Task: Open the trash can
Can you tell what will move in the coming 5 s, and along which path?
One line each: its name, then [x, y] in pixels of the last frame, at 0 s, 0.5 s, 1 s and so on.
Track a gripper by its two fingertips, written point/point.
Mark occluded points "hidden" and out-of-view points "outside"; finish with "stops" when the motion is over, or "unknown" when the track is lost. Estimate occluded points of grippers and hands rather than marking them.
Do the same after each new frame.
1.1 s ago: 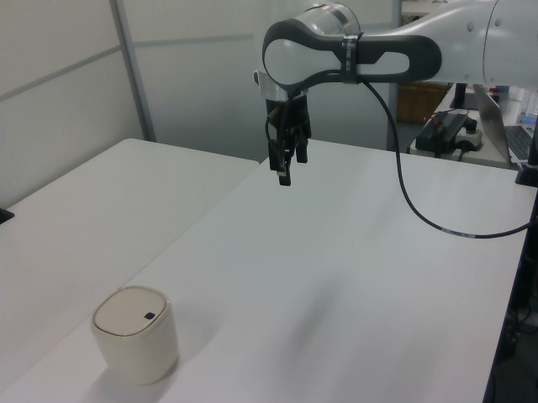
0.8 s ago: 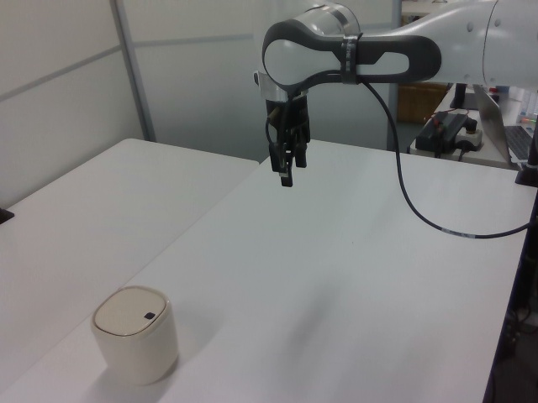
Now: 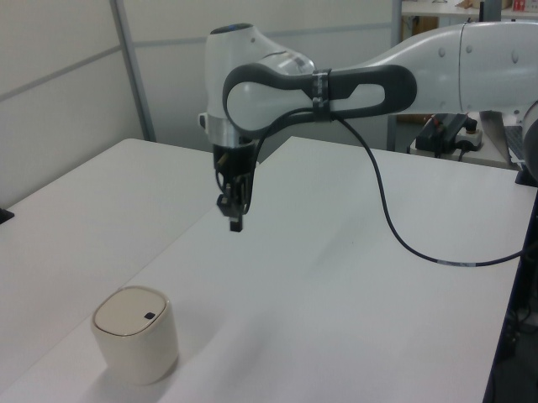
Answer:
small beige trash can: [136, 335] [136, 335] [136, 335] [134, 334] [132, 328] [129, 322] stops
gripper: [238, 229]/[237, 230] [167, 277]/[167, 277] [151, 307]/[151, 307] [151, 315]/[151, 315] [167, 285]/[166, 285] [253, 210]/[245, 220] [299, 167]/[278, 186] [305, 160]/[284, 179] [309, 159]/[287, 179] stops

